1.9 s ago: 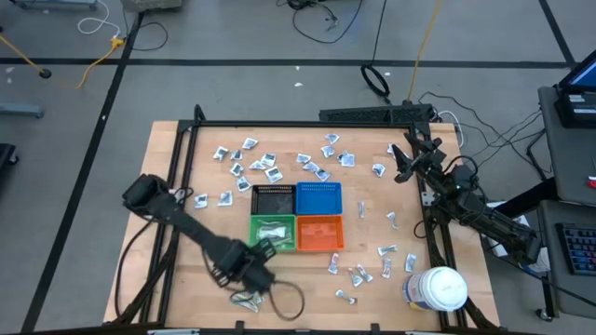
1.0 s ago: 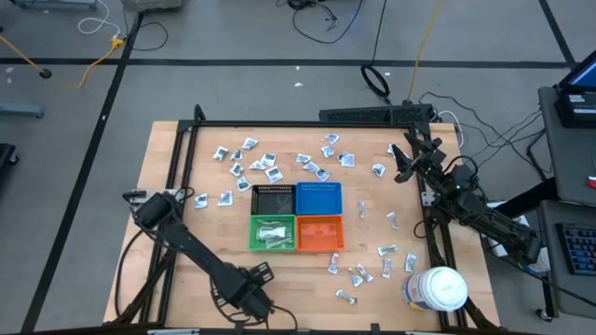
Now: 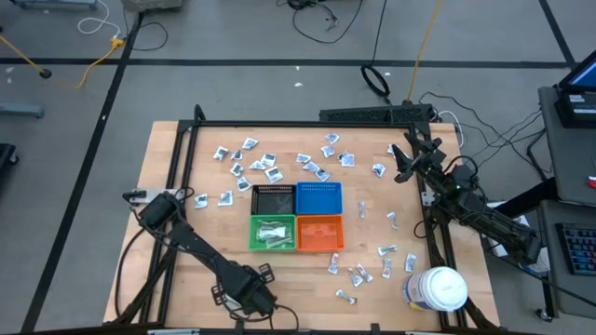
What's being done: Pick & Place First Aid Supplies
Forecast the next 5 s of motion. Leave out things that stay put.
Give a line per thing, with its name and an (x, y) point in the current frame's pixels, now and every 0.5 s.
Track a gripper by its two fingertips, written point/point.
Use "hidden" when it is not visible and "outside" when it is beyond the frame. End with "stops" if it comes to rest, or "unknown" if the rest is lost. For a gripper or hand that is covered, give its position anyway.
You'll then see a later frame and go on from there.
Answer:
robot's left gripper: (246, 284)/(246, 284) (247, 272)/(247, 272) (254, 256)/(254, 256) (268, 226)/(268, 226) (267, 228)/(267, 228) (267, 222)/(267, 236) (261, 239)/(259, 255) (241, 278)/(234, 295) (234, 300)/(225, 317) (240, 297)/(232, 313) (243, 300)/(236, 312)

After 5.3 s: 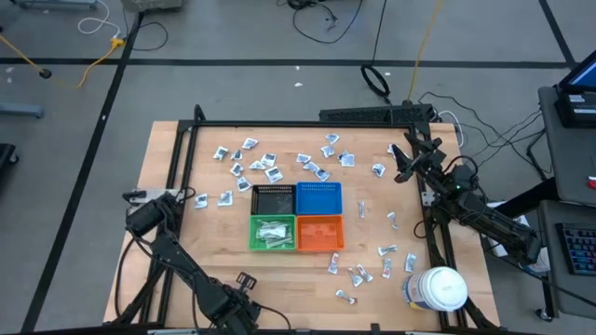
robot's left gripper: (239, 306)/(238, 309) (233, 304)/(233, 304) (236, 286)/(236, 286) (262, 226)/(262, 226) (275, 226)/(275, 226) (275, 227)/(276, 235) (273, 205)/(283, 214) (245, 192)/(257, 199) (218, 186)/(230, 192) (213, 191)/(225, 197) (220, 196)/(229, 201)

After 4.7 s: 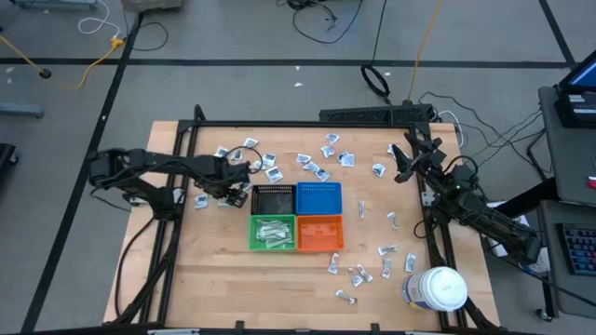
square white sachet: (224, 198) (224, 199) (224, 197) (232, 192) (253, 193) (276, 199) (279, 203) stops
robot's left gripper: (219, 194)/(230, 200) (222, 198)/(226, 200) (221, 196)/(222, 196) (230, 188)/(230, 189) (262, 186)/(262, 186) (271, 197)/(271, 197) (277, 195)/(277, 200) (275, 188)/(276, 201) (262, 179)/(264, 192) (227, 187)/(229, 200) (204, 191)/(208, 204)

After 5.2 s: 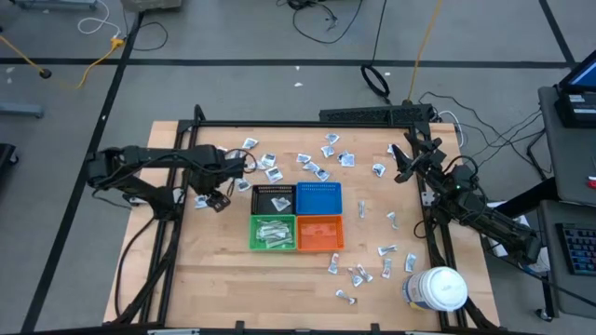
square white sachet: (200, 201) (200, 201) (200, 201) (202, 200) (206, 195) (210, 191) (217, 189) (250, 186) (267, 194) (273, 199) (273, 201)
robot's left gripper: (198, 195)/(207, 205) (195, 193)/(209, 198) (191, 193)/(204, 199) (197, 195)/(209, 202) (204, 200)/(205, 200) (208, 185)/(208, 186) (219, 186)/(219, 186) (254, 188)/(254, 188) (274, 188)/(274, 188) (276, 198)/(276, 198) (272, 190)/(270, 201)

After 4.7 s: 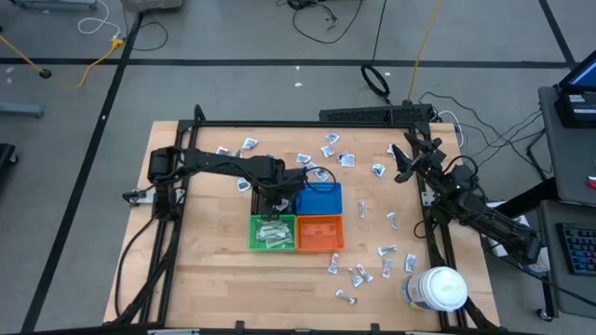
robot's left gripper: (276, 197)/(276, 200) (269, 185)/(267, 198) (266, 181)/(263, 194) (241, 166)/(239, 179) (244, 171)/(241, 183) (243, 179)/(239, 191) (242, 186)/(241, 186) (234, 177)/(234, 178) (247, 188)/(247, 189) (269, 190)/(269, 191) (272, 199)/(272, 200)

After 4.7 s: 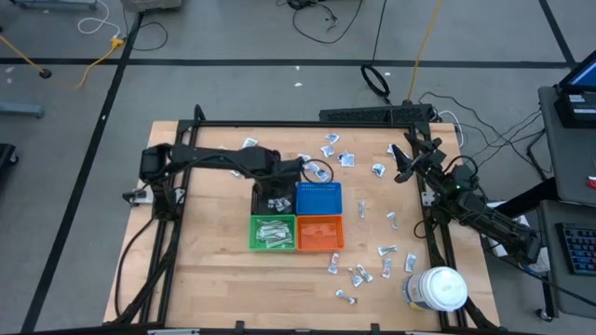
robot's left gripper: (272, 193)/(271, 194) (267, 201)/(267, 201) (266, 193)/(265, 205) (272, 182)/(270, 197) (260, 151)/(262, 164) (257, 153)/(259, 164) (254, 164)/(255, 175) (256, 168)/(256, 171) (249, 165)/(249, 166) (253, 177)/(253, 177) (264, 189)/(264, 189)

